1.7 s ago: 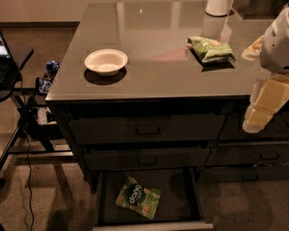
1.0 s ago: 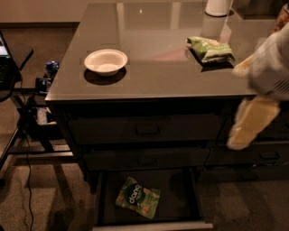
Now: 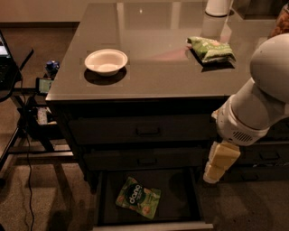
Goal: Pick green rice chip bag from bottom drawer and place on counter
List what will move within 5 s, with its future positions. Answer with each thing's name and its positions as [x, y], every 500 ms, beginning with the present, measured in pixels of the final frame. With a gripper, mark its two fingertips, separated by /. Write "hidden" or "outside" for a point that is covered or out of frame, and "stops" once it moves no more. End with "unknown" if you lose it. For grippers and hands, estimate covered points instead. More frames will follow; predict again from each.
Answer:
robot gripper: [210, 180]/[213, 115] [193, 199]/[198, 136] [176, 218]/[184, 161] [175, 222]/[182, 168] [173, 225]/[181, 177] [172, 226]/[179, 184] [170, 229]/[177, 187] [164, 227]/[174, 188] [159, 224]/[171, 189] [154, 222]/[166, 190] [143, 218]/[156, 187]

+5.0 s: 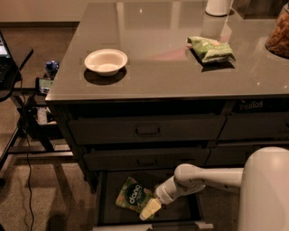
green dang rice chip bag: [139, 198] [139, 198] [139, 198] [139, 198] [139, 198] [139, 198] [138, 198] [138, 199] [137, 201] [137, 203] [136, 205]
robot gripper: [143, 218]/[156, 187] [139, 220]/[153, 189] [136, 218]/[151, 188] [136, 216]/[150, 187] [135, 214]/[149, 185] [134, 212]/[147, 183] [132, 212]/[144, 184] [130, 212]/[141, 187] [131, 210]/[139, 192] [132, 208]/[136, 198] [132, 208]/[135, 200]

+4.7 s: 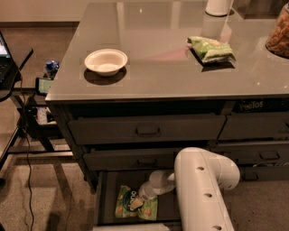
green dang rice chip bag: [136, 204] [136, 205] [135, 206] [135, 206] [135, 203] [137, 200] [140, 200] [144, 198] [147, 197] [148, 197] [149, 197]
robot gripper: [132, 208]/[135, 199] [132, 208]/[135, 200] [132, 208]/[135, 200] [133, 206]/[136, 200] [135, 203]/[137, 197] [137, 200]/[139, 194] [140, 200]/[142, 193] [145, 199]/[147, 193] [148, 199]/[150, 192] [150, 199]/[152, 192] [151, 199]/[153, 191]

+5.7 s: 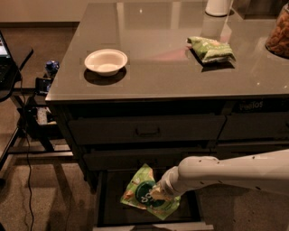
green dang rice chip bag: [150, 193] [151, 191] [153, 187] [154, 182] [155, 176] [157, 168] [159, 157] [161, 150] [162, 144] [169, 125] [175, 106]
robot gripper: [152, 195]/[154, 188] [153, 193]/[155, 186] [155, 189]/[157, 182] [156, 185]/[159, 178] [157, 179]/[159, 172] [160, 172]/[162, 165] [163, 162]/[166, 155] [165, 156]/[168, 149] [167, 151]/[169, 143] [173, 132]/[176, 124] [179, 112]/[182, 104]

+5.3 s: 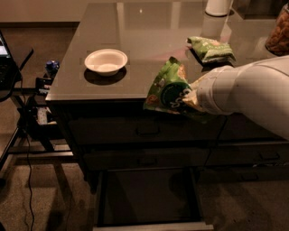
green dang rice chip bag: [179, 93] [190, 73] [200, 53] [200, 51] [195, 46] [186, 45] [179, 48] [174, 53] [172, 59] [171, 64] [170, 66]
robot gripper: [184, 100]/[186, 91] [193, 78]/[196, 70] [202, 57]/[205, 49] [202, 54]/[204, 46] [196, 47]/[198, 40] [186, 45]/[188, 38] [179, 47]/[182, 39] [174, 50]/[176, 43] [170, 55]/[173, 47] [167, 60]/[169, 52] [166, 61]/[168, 53]

